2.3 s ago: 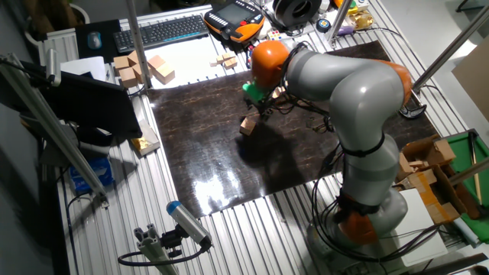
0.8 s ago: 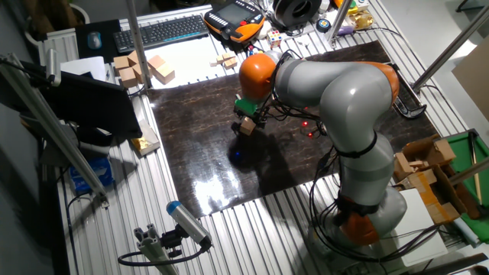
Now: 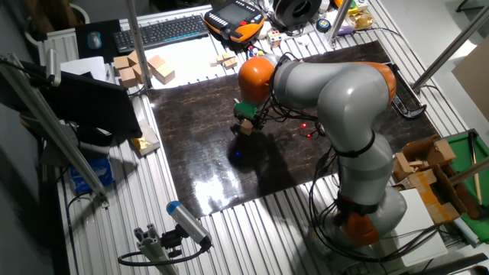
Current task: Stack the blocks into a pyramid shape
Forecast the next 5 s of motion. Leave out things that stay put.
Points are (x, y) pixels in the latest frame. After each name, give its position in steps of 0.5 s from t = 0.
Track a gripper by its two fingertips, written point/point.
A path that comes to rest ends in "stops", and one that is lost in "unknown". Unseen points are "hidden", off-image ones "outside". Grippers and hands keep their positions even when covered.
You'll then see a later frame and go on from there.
wooden block: (247, 127) (248, 125) (254, 115) (267, 97) (278, 92) (279, 92) (280, 90) (286, 85) (289, 81) stops
gripper: (240, 121)/(253, 128) (243, 120)/(253, 125) (251, 108)/(261, 115) (264, 95)/(272, 103) (274, 91)/(281, 100) (274, 91)/(281, 100) (277, 88)/(284, 97) (285, 81)/(292, 90) (286, 78)/(292, 87) stops

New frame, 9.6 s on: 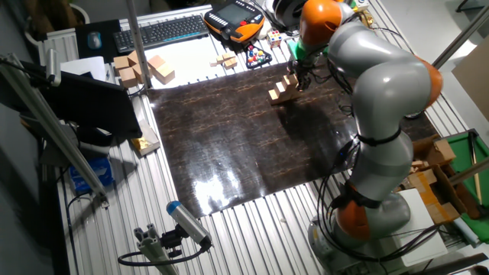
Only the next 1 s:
gripper: (289, 73)/(296, 89) (293, 83)/(299, 92) (296, 90)/(297, 91)

